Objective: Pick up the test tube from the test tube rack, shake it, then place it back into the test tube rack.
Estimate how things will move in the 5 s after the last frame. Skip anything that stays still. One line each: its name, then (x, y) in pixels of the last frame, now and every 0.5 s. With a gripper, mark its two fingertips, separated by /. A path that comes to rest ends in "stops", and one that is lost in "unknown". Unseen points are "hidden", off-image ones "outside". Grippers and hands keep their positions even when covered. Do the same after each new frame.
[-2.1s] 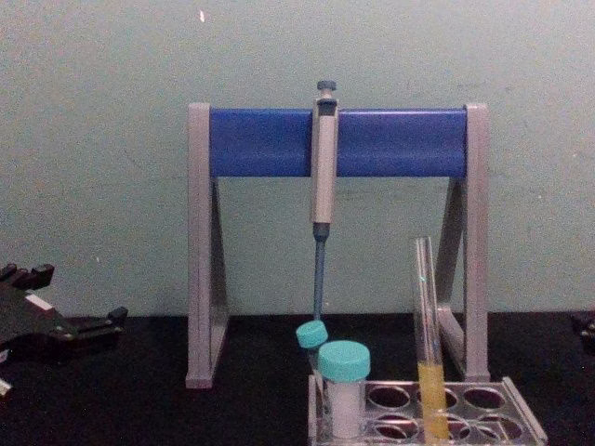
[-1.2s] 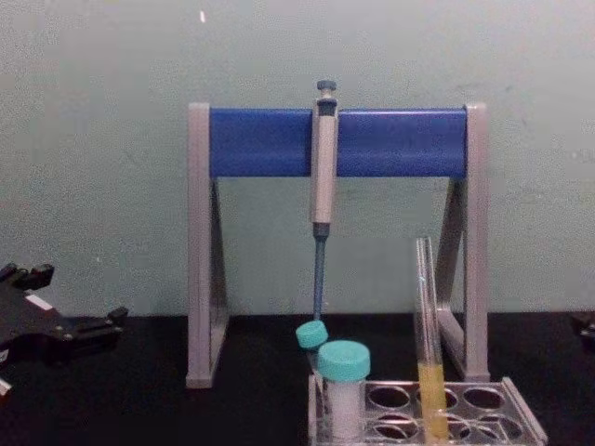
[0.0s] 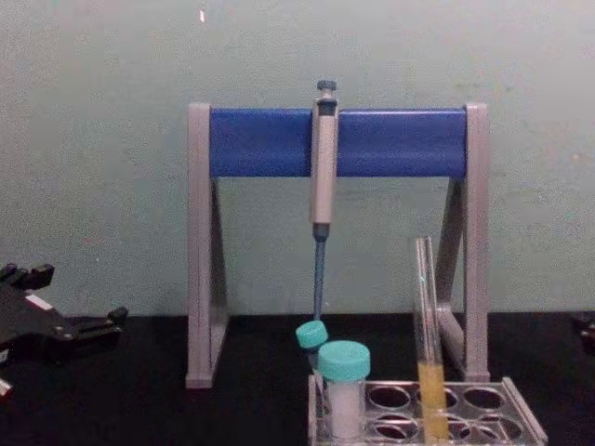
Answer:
robot's right gripper: (576, 318)/outside (576, 318)/outside (573, 321)/outside (535, 319)/outside (475, 333)/(532, 303) (425, 341)/(477, 312) (396, 337)/(446, 308) (388, 324)/(436, 296) (381, 329)/(429, 302) (381, 329)/(430, 302) (391, 322)/(420, 306)

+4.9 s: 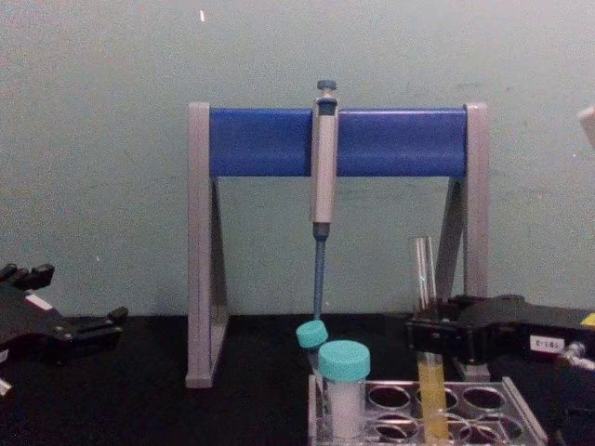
glass test tube with yellow liquid: (430, 344) (431, 343) (431, 342) (434, 336) (447, 304) (454, 254) (451, 232) (451, 230) (495, 233) (504, 264) (447, 252)
robot's right gripper: (388, 323)/(422, 305) (402, 317)/(414, 310) (402, 317)/(414, 310) (406, 308)/(418, 301) (418, 276)/(431, 268) (429, 218)/(442, 211) (427, 194)/(440, 188) (421, 195)/(434, 189) (470, 198)/(483, 192) (475, 224)/(488, 217) (421, 215)/(435, 209)

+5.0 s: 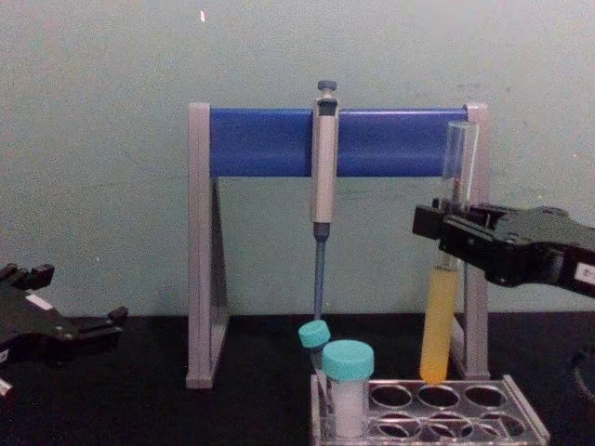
glass test tube with yellow liquid: (447, 252) (456, 245) (464, 239) (462, 246) (457, 257) (452, 262) (450, 246) (451, 239) (474, 242) (500, 247) (479, 248)
robot's right gripper: (421, 215)/(435, 209) (428, 206)/(442, 200) (437, 203)/(450, 198) (479, 202)/(494, 196) (467, 230)/(482, 222) (418, 222)/(432, 216) (420, 208)/(434, 203) (427, 204)/(442, 199) (445, 200)/(460, 194) (482, 217)/(497, 210) (444, 229)/(458, 221)

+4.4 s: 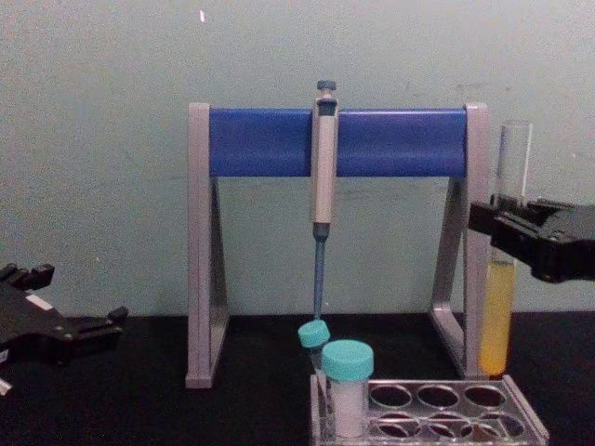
glass test tube with yellow liquid: (504, 247) (483, 248) (462, 248) (449, 248) (455, 245) (455, 243) (459, 244) (464, 244) (469, 244) (465, 264) (460, 275)
robot's right gripper: (478, 211)/(493, 205) (456, 231)/(471, 223) (416, 215)/(430, 209) (425, 213)/(439, 207) (431, 210)/(445, 205) (431, 208)/(445, 203) (431, 207)/(445, 202) (430, 203)/(444, 198) (442, 207)/(456, 200) (442, 233)/(455, 227) (433, 236)/(446, 229)

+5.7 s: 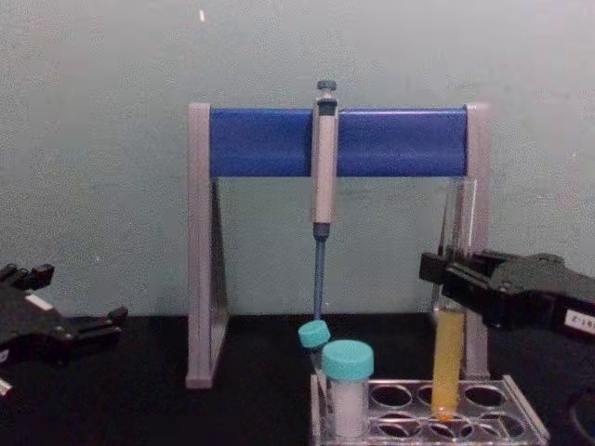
glass test tube with yellow liquid: (453, 298) (449, 323) (447, 338) (447, 345) (447, 346) (442, 345) (428, 345) stops
robot's right gripper: (428, 261)/(441, 255) (424, 288)/(438, 282) (422, 306)/(436, 299) (422, 319)/(435, 311) (422, 319)/(435, 311) (414, 322)/(439, 307) (401, 330)/(450, 300) (399, 332)/(454, 299) (436, 330)/(492, 294) (533, 312)/outside (541, 367)/outside

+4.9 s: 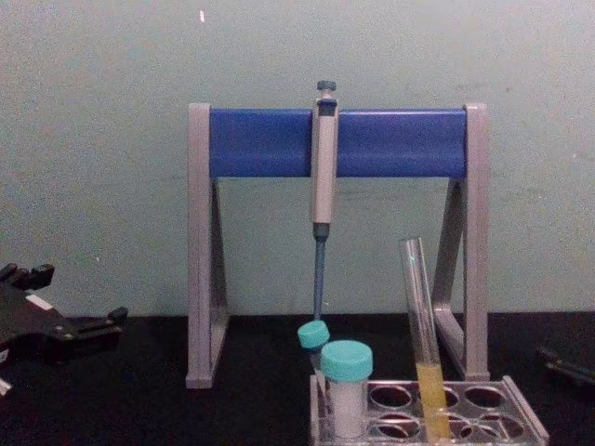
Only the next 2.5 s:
robot's right gripper: (542, 355)/outside (531, 400)/outside stops

